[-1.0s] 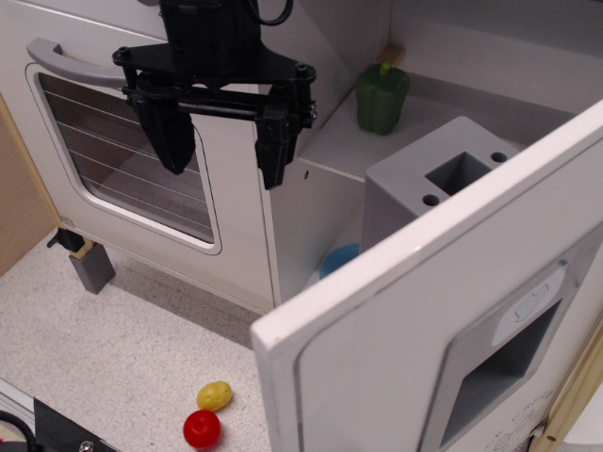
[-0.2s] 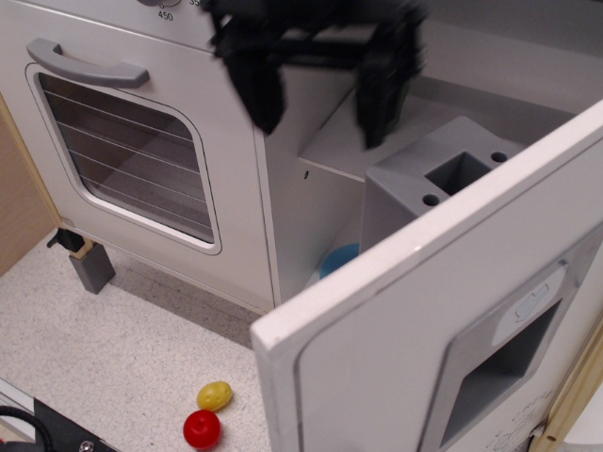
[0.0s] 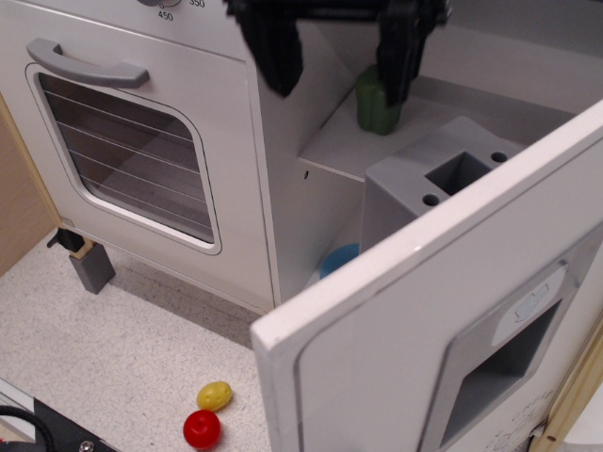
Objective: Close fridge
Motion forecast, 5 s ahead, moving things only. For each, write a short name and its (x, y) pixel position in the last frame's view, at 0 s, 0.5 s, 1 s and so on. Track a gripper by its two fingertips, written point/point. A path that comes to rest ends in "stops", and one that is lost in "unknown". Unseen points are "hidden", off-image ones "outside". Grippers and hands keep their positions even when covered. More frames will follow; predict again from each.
white toy fridge door: (454, 337) (454, 337) (454, 337) (454, 337) (454, 337) (406, 270) (399, 215) (399, 211) (399, 211) (401, 208) (406, 193)
black two-finger gripper: (284, 96)/(393, 107) (404, 33)/(539, 43) (460, 38)/(601, 62) (463, 91)/(598, 135) (455, 126)/(584, 185) (400, 65)/(513, 112) (388, 2)/(498, 46) outside (331, 69)/(448, 108) (304, 190)/(401, 238) (293, 159)/(383, 184)

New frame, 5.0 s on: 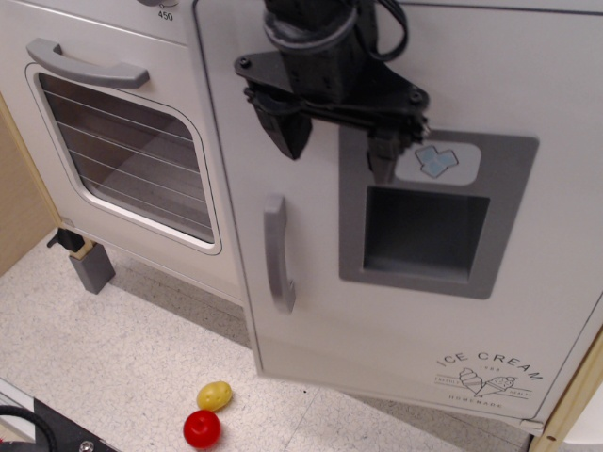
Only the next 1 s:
white toy fridge door: (406, 193) (414, 181) (422, 169)
black two-finger gripper: (293, 159)/(383, 184) (297, 133)/(383, 152) (301, 106)/(383, 121)

